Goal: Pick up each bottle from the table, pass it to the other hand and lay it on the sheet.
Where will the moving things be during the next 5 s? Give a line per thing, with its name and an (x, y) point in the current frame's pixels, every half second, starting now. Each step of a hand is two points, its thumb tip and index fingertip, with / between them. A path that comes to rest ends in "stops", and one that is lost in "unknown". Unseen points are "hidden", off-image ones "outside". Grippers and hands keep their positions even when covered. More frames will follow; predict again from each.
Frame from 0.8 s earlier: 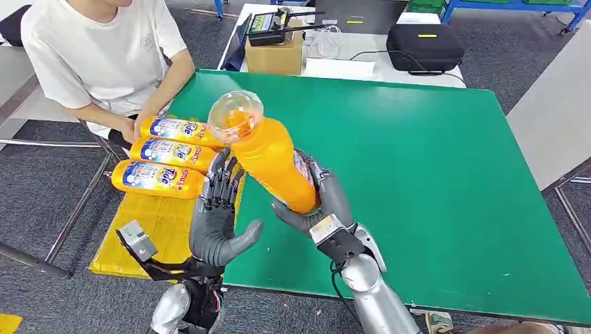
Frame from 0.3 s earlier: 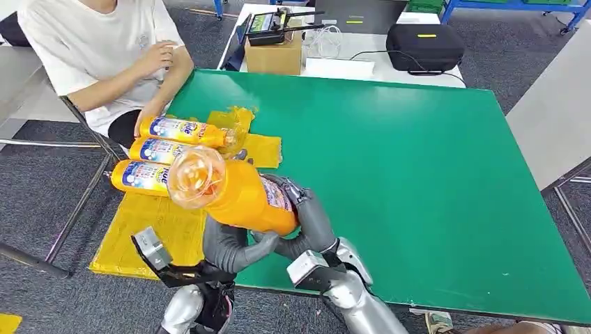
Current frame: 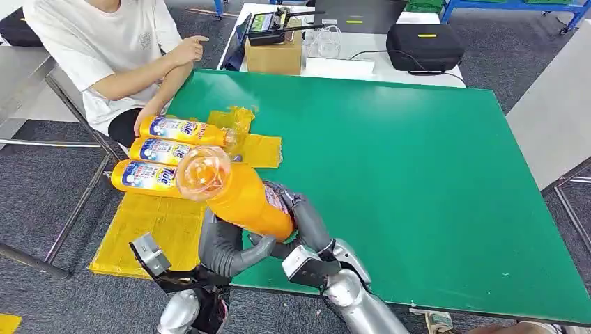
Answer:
orange detergent bottle: (239, 196) (235, 195) (239, 195) (253, 198) (250, 202) (221, 205) (198, 213) (198, 234) (200, 227) (201, 222) (199, 219)
left robot hand: (272, 239)/(237, 159) (270, 238)/(232, 171) (267, 233)/(233, 177) (273, 232)/(240, 183) (265, 230)/(237, 187) (235, 229)/(218, 187) (211, 231)/(205, 191) (210, 249)/(214, 214) (216, 237)/(217, 199) (219, 231)/(217, 193) (228, 228)/(194, 175)
right robot hand: (251, 237)/(261, 182) (250, 237)/(258, 183) (250, 237)/(260, 185) (259, 245)/(273, 183) (271, 250)/(284, 183) (290, 251)/(295, 187) (305, 252)/(304, 191) (306, 254)/(302, 194) (304, 255)/(300, 196) (303, 255)/(299, 199) (322, 254)/(325, 193)
human hand on the left: (150, 124)/(136, 135) (148, 125)/(134, 137) (141, 128)/(128, 141) (142, 129)/(128, 142) (142, 130)/(127, 143) (142, 130)/(127, 144) (142, 130)/(128, 144) (144, 131)/(129, 145) (148, 133)/(134, 146) (148, 134)/(134, 147) (146, 132)/(129, 144)
human hand on the right: (199, 43)/(209, 39) (200, 51)/(211, 46) (199, 54)/(210, 53) (200, 56)/(210, 54) (201, 58)/(210, 58) (201, 60)/(208, 63) (201, 62)/(207, 68) (202, 63)/(208, 69) (210, 56)/(215, 63) (217, 64)/(221, 71) (216, 62)/(221, 68)

